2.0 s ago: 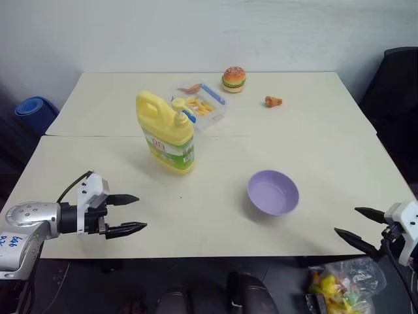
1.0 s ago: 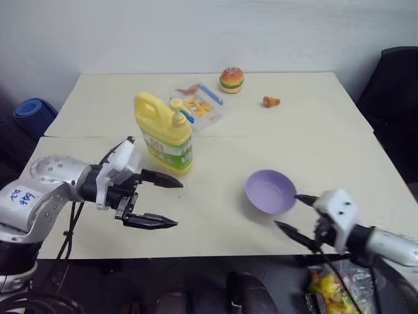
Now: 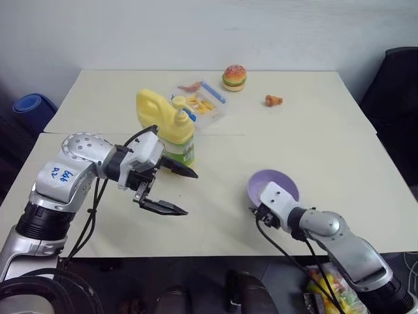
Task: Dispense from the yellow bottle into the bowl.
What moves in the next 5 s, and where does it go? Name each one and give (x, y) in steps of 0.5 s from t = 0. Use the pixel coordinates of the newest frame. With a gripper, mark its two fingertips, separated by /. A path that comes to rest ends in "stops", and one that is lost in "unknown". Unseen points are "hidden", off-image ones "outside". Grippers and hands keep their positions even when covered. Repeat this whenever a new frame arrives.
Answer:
purple bowl: (273, 192) (275, 189) (268, 172) (224, 132) (212, 127) (203, 125) (200, 124) (202, 125) (208, 130) stops
yellow pump bottle: (167, 133) (167, 133) (167, 133) (165, 132) (159, 131) (157, 130) (158, 130) (161, 130) (165, 131) stops
left gripper: (199, 177)/(188, 213) (199, 169)/(190, 205) (190, 138)/(185, 171) (162, 74)/(165, 95) (173, 86)/(174, 93) (173, 91)/(173, 94) (172, 92)/(172, 96) (174, 94)/(173, 98) stops
right gripper: (265, 196)/(249, 208) (265, 197)/(255, 206) (260, 182)/(251, 191) (220, 147)/(214, 157) (211, 142)/(208, 153) (205, 140)/(202, 151) (203, 139)/(199, 151) (205, 140)/(201, 152) (210, 145)/(207, 156) stops

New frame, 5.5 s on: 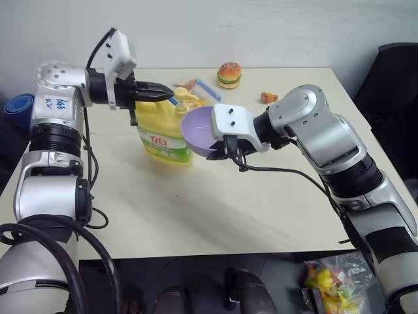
purple bowl: (208, 132) (207, 132) (216, 126) (217, 118) (217, 117) (215, 118) (214, 118) (215, 119) (218, 122) (221, 125) (235, 139)
left gripper: (174, 92)/(174, 95) (176, 61)/(176, 65) (188, 70)/(189, 73) (196, 79)/(197, 82) (195, 82)/(196, 85) (194, 83)/(195, 86) (194, 85)/(195, 88) (192, 85)/(193, 89) (188, 82)/(190, 89) (184, 80)/(187, 88) (163, 71)/(170, 92)
right gripper: (209, 148)/(206, 159) (208, 148)/(206, 158) (216, 141)/(212, 152) (216, 133)/(213, 144) (216, 133)/(213, 143) (215, 133)/(212, 144) (214, 133)/(211, 144) (215, 134)/(212, 145) (218, 137)/(215, 148) (220, 140)/(217, 150) (232, 151)/(228, 163)

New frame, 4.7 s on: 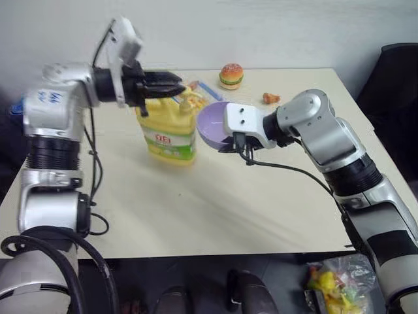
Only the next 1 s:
purple bowl: (223, 126) (241, 149) (257, 172)
left gripper: (182, 79)/(186, 88) (154, 84)/(162, 109) (134, 117)/(141, 152)
right gripper: (221, 141)/(218, 151) (239, 158)/(234, 172) (255, 175)/(250, 194)

